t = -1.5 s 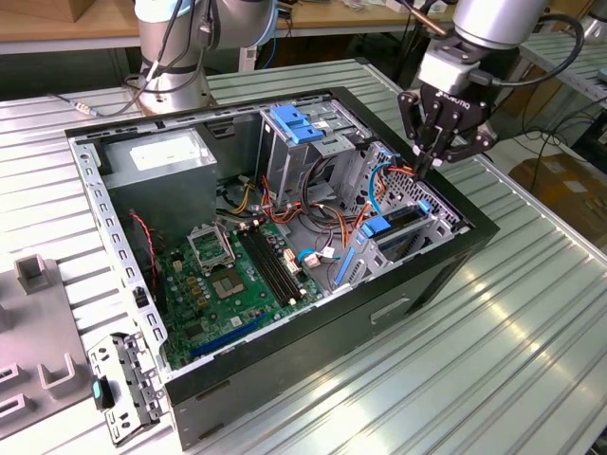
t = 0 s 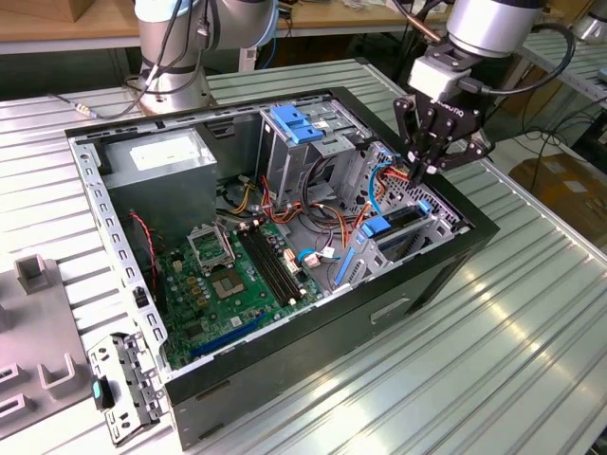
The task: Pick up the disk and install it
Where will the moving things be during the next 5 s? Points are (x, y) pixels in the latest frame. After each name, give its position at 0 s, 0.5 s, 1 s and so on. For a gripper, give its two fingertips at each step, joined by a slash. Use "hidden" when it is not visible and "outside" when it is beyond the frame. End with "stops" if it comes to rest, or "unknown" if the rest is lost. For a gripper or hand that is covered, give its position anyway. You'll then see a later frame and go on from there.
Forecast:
multicoloured SATA power cable: (392, 174) (391, 176) (390, 178) (389, 180) (388, 182) (388, 184) (388, 186) (388, 188) stops
gripper: (414, 177)/(418, 180) (411, 180)/(415, 183) (409, 182)/(413, 185) (408, 182)/(412, 185) (408, 185)/(412, 189) (411, 190)/(414, 193) (409, 194)/(413, 197) (409, 195)/(412, 198) stops

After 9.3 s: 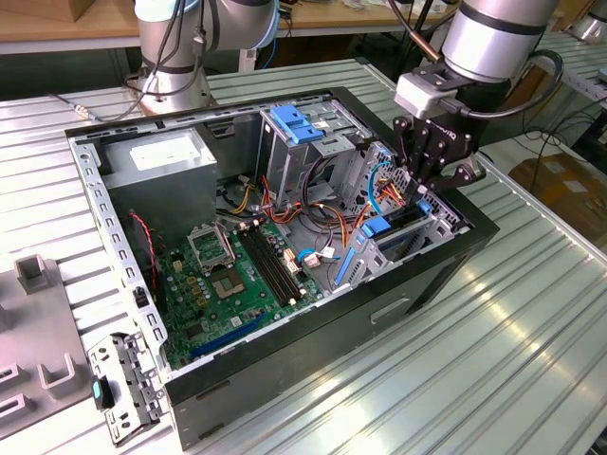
gripper: (413, 198)/(413, 198) (405, 201)/(406, 201) (408, 194)/(409, 194) (413, 183)/(413, 183) (409, 174)/(409, 174) (408, 162)/(409, 162) (400, 152)/(400, 153) stops

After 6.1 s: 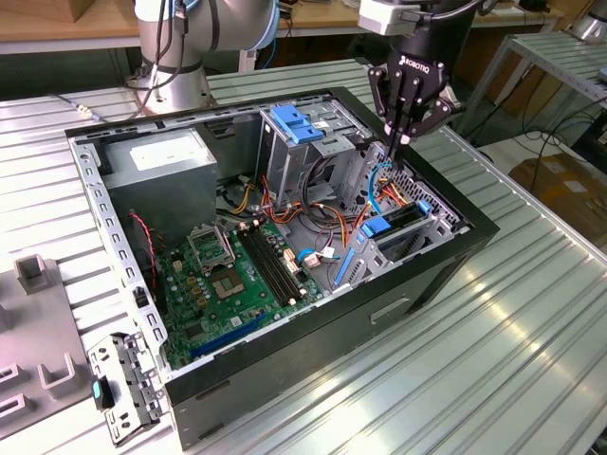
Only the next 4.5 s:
gripper: (396, 155)/(400, 157) (399, 160)/(403, 163) (401, 162)/(405, 165) (401, 162)/(405, 165) (401, 162)/(405, 164) (401, 160)/(405, 162) (400, 159)/(405, 161) (398, 163)/(402, 165) (397, 168)/(401, 170) (395, 172)/(399, 175)

